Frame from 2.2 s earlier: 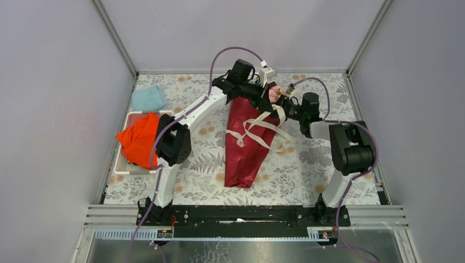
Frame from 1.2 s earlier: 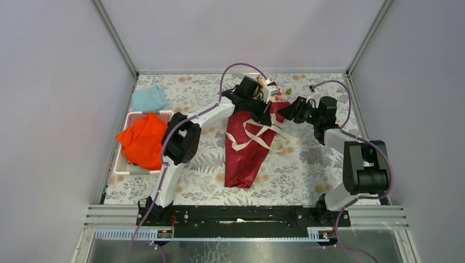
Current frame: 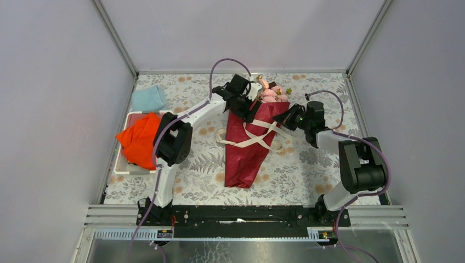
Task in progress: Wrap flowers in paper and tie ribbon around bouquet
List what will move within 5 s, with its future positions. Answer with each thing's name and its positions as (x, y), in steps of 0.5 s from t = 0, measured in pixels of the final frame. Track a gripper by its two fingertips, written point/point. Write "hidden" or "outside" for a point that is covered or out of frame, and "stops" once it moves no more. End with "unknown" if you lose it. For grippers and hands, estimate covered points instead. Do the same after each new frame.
cream ribbon: (259, 135) (259, 135) (254, 129) (256, 125) (255, 127) (252, 135) (252, 137) (252, 139) (252, 136) (252, 134) (251, 132)
robot's left gripper: (241, 113)/(253, 121) (246, 126)/(246, 126) (252, 103)/(252, 103) (258, 84)/(258, 84) (239, 94)/(239, 94) (219, 109)/(227, 117) (245, 138)/(245, 156) (246, 138)/(246, 152) (246, 142)/(246, 142) (253, 127)/(253, 127) (249, 121)/(249, 121)
robot's right gripper: (273, 118)/(273, 118) (268, 117)/(268, 117) (257, 113)/(257, 113) (253, 122)/(253, 122) (252, 123)/(257, 123) (253, 122)/(258, 123) (255, 121)/(258, 122) (257, 124)/(257, 124) (257, 124)/(257, 124) (254, 128)/(254, 128) (254, 140)/(256, 141)

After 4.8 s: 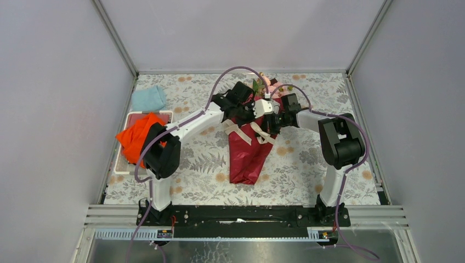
robot's left gripper: (250, 123)/(250, 123) (251, 123)/(251, 123) (256, 124)/(256, 124) (254, 121)/(254, 121) (254, 121)/(254, 121) (254, 122)/(254, 122) (254, 122)/(254, 122) (254, 123)/(255, 124) (223, 104)/(228, 110) (215, 117)/(221, 129) (227, 124)/(227, 126)
robot's right gripper: (255, 137)/(255, 137) (253, 126)/(259, 127) (272, 112)/(278, 115) (259, 133)/(262, 130) (255, 134)/(258, 127) (255, 134)/(259, 127) (257, 129)/(257, 129) (257, 135)/(257, 135) (257, 140)/(257, 140) stops

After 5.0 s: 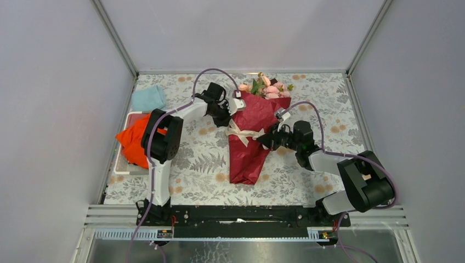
cream ribbon: (246, 133) (246, 133) (247, 132) (248, 132) (250, 131) (252, 131) (254, 131) (257, 131) (252, 131) (249, 130) (247, 129)
robot's left gripper: (227, 125)/(227, 125) (218, 115)/(218, 115) (222, 112)/(225, 123) (230, 121)/(230, 125) (221, 117)/(221, 117) (197, 115)/(197, 115) (183, 119)/(183, 119) (175, 123)/(175, 123) (199, 122)/(205, 130) (246, 118)/(249, 135) (262, 101)/(268, 116)
robot's right gripper: (257, 139)/(257, 139) (268, 129)/(268, 129) (268, 131)/(268, 131) (268, 131)/(268, 131) (278, 126)/(278, 126) (307, 133)/(307, 133) (328, 138)/(328, 138) (342, 135)/(342, 135) (293, 106)/(293, 106) (275, 90)/(275, 90) (268, 87)/(268, 87)

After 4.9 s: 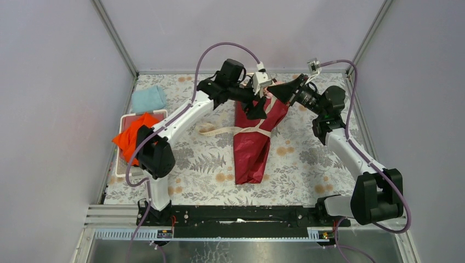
cream ribbon: (247, 129) (246, 129) (244, 129) (243, 130) (247, 128) (249, 126) (252, 125) (255, 127) (258, 130) stops
robot's left gripper: (261, 100)/(267, 116) (270, 109)/(270, 109) (268, 113)/(268, 113) (263, 109)/(266, 117) (212, 119)/(215, 134) (209, 132)/(209, 136) (185, 130)/(185, 130) (179, 130)/(179, 130) (175, 127)/(175, 127) (182, 132)/(182, 132) (237, 151)/(237, 151)
robot's right gripper: (268, 87)/(268, 87) (266, 90)/(270, 89) (265, 102)/(270, 103) (266, 103)/(266, 103) (267, 106)/(267, 106) (268, 107)/(268, 107) (312, 114)/(312, 114) (326, 139)/(326, 139) (328, 139)/(328, 139) (313, 126)/(313, 126) (267, 116)/(267, 116)

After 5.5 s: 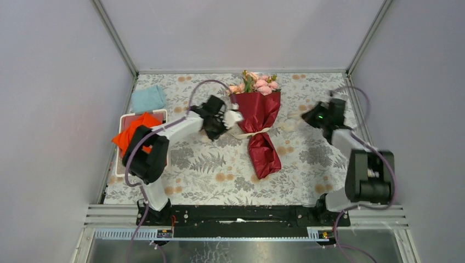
cream ribbon: (257, 131) (261, 134) (258, 138) (255, 136) (251, 134) (248, 136) (247, 140) stops
robot's left gripper: (218, 140)/(218, 140) (178, 142)/(178, 142) (179, 136)/(179, 136) (225, 113)/(225, 113) (225, 117)/(225, 117) (225, 121)/(225, 121) (201, 151)/(207, 158) (231, 138)/(239, 145) (247, 135)/(251, 138) (244, 131)/(250, 135) (242, 128)/(250, 134)
robot's right gripper: (301, 116)/(301, 116) (336, 137)/(336, 137) (333, 138)/(333, 139) (292, 124)/(310, 125) (236, 145)/(244, 131) (235, 126)/(238, 123) (240, 124)/(240, 124) stops

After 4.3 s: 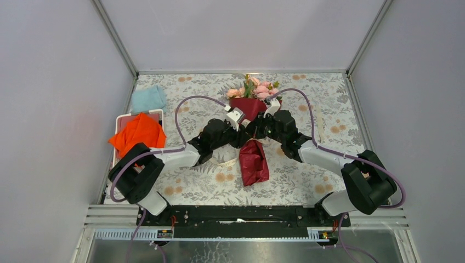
robot's left gripper: (245, 132)/(251, 136) (237, 130)/(251, 140) (250, 134)/(250, 134) (250, 135)/(250, 135) (251, 136)/(251, 136) (250, 138)/(250, 138) (249, 141)/(249, 141) (249, 142)/(249, 142) (249, 141)/(249, 141) (249, 138)/(251, 142) (234, 121)/(237, 136)
robot's right gripper: (243, 127)/(243, 127) (242, 127)/(242, 127) (242, 126)/(242, 126) (286, 111)/(300, 115) (315, 137)/(326, 146) (317, 134)/(317, 134) (230, 99)/(230, 99) (242, 103)/(255, 100) (244, 129)/(256, 132) (247, 134)/(247, 134) (251, 132)/(251, 132)

